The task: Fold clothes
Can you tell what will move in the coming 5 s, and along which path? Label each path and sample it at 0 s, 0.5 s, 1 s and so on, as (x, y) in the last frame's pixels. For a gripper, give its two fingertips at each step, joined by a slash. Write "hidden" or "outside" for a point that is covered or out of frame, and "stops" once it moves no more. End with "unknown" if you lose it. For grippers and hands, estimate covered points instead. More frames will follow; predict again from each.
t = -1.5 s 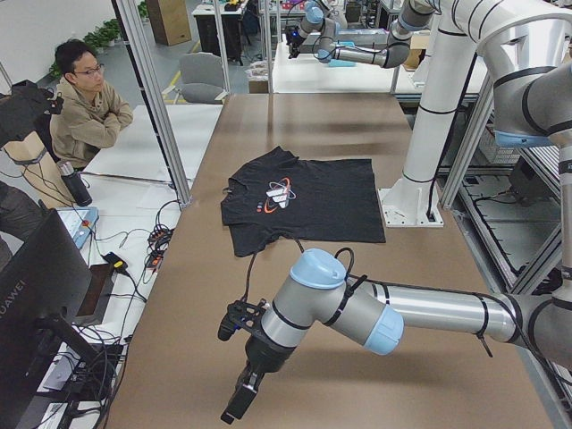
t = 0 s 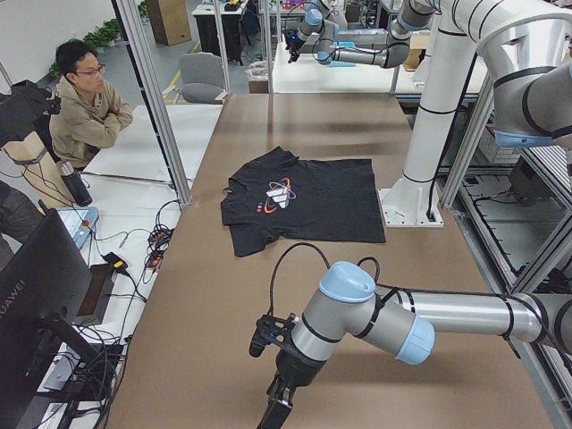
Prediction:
left gripper: (258, 427)/(270, 427) (258, 427)/(270, 427) (258, 427)/(270, 427) (256, 427)/(267, 427) (252, 424)/(261, 427) stops
right gripper: (288, 63)/(292, 63) (281, 88)/(285, 88) (274, 114)/(278, 114) (273, 130)/(277, 130) (274, 140)/(279, 140) (276, 146)/(281, 146) (278, 147)/(282, 147) (278, 147)/(281, 147) (278, 149)/(281, 149) (278, 153)/(281, 153) (277, 159)/(279, 159)

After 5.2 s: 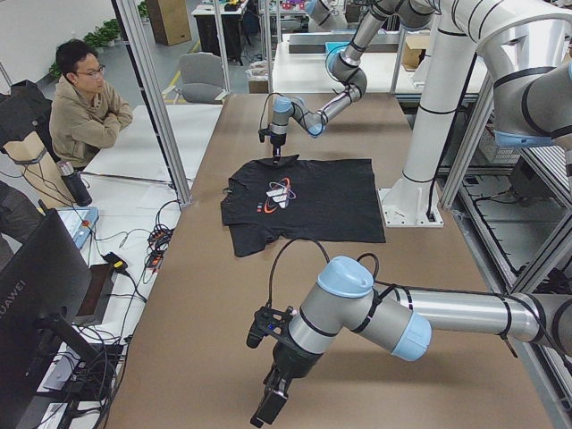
left gripper: (251, 422)/(259, 427) (252, 423)/(261, 427) (253, 425)/(262, 427) (253, 425)/(262, 427) (253, 425)/(262, 427) (253, 424)/(262, 427) (252, 424)/(261, 427) (252, 424)/(260, 427) (250, 417)/(257, 421) (240, 376)/(247, 380) (230, 335)/(237, 338)
right gripper: (275, 163)/(278, 163) (272, 165)/(275, 165) (270, 167)/(273, 167) (271, 167)/(275, 167) (273, 168)/(276, 168) (275, 169)/(279, 169) (282, 170)/(286, 170) (289, 170)/(293, 170) (295, 170)/(300, 170) (299, 167)/(303, 167) (302, 164)/(306, 164)

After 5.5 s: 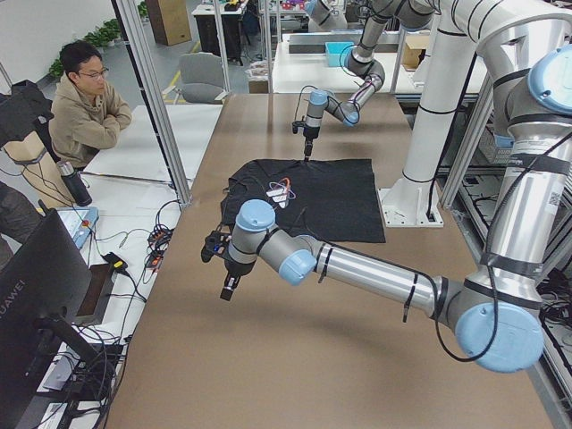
left gripper: (221, 298)/(228, 300) (222, 271)/(229, 274) (223, 254)/(230, 257) (225, 255)/(232, 258) (227, 256)/(234, 258) (227, 257)/(233, 258) (230, 257)/(235, 259) (235, 257)/(238, 259) (246, 248)/(250, 249) (260, 235)/(263, 236) (273, 222)/(276, 223)

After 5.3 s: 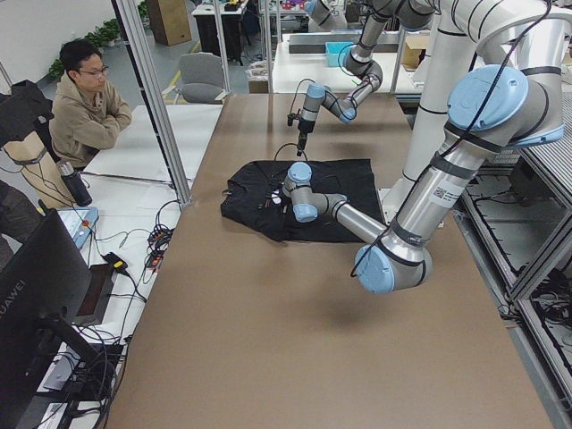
left gripper: (282, 213)/(285, 214) (274, 211)/(277, 212) (266, 209)/(269, 210) (267, 203)/(272, 204) (268, 207)/(273, 208) (268, 211)/(274, 213) (279, 215)/(286, 217) (294, 220)/(300, 221) (308, 224)/(315, 225) (317, 226)/(324, 226) (324, 226)/(330, 227)
right gripper: (297, 156)/(300, 156) (297, 156)/(301, 157) (298, 156)/(302, 157) (299, 156)/(303, 157) (299, 156)/(303, 157) (299, 156)/(303, 157) (301, 157)/(305, 158) (303, 157)/(307, 158) (305, 157)/(309, 158) (323, 158)/(328, 159) (349, 158)/(354, 159)

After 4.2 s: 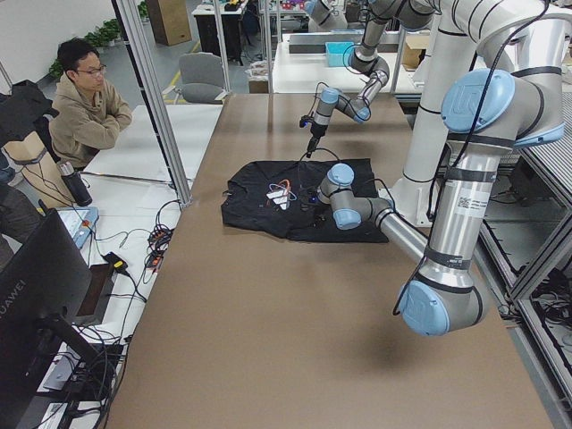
left gripper: (313, 225)/(319, 226) (319, 226)/(326, 227) (326, 226)/(332, 227) (328, 227)/(334, 228) (330, 228)/(336, 229) (349, 233)/(355, 234) (375, 240)/(381, 241) (385, 243)/(391, 245) (386, 243)/(390, 245) (384, 239)/(387, 241) (379, 229)/(382, 231)
right gripper: (306, 157)/(310, 158) (331, 158)/(336, 159) (354, 158)/(360, 159) (359, 157)/(364, 158) (364, 157)/(369, 158) (368, 155)/(371, 156) (369, 155)/(372, 156) (369, 155)/(372, 156) (369, 155)/(372, 156) (367, 153)/(370, 154) (362, 149)/(365, 150)

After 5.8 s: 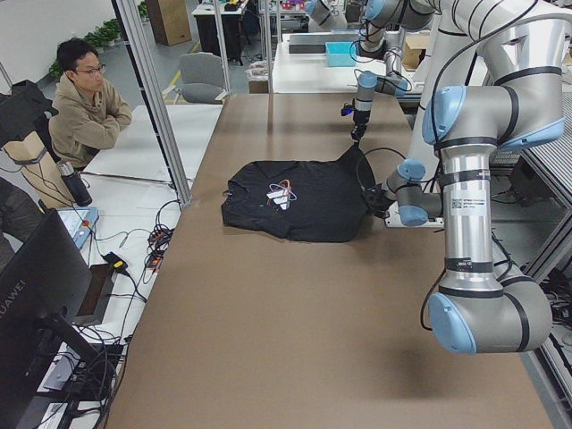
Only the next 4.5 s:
black printed T-shirt: (302, 197) (290, 197) (278, 197) (268, 197) (265, 198) (263, 199) stops
left gripper: (370, 214)/(374, 215) (332, 210)/(336, 211) (294, 205)/(298, 207) (260, 203)/(264, 205) (247, 211)/(252, 214) (234, 220)/(240, 222) (225, 225)/(232, 228) stops
right gripper: (355, 142)/(357, 143) (324, 137)/(326, 138) (293, 133)/(295, 133) (265, 130)/(268, 130) (257, 136)/(261, 136) (249, 142)/(253, 143) (248, 148)/(253, 149) (263, 152)/(269, 153) (278, 157)/(285, 157) (290, 160)/(297, 161)

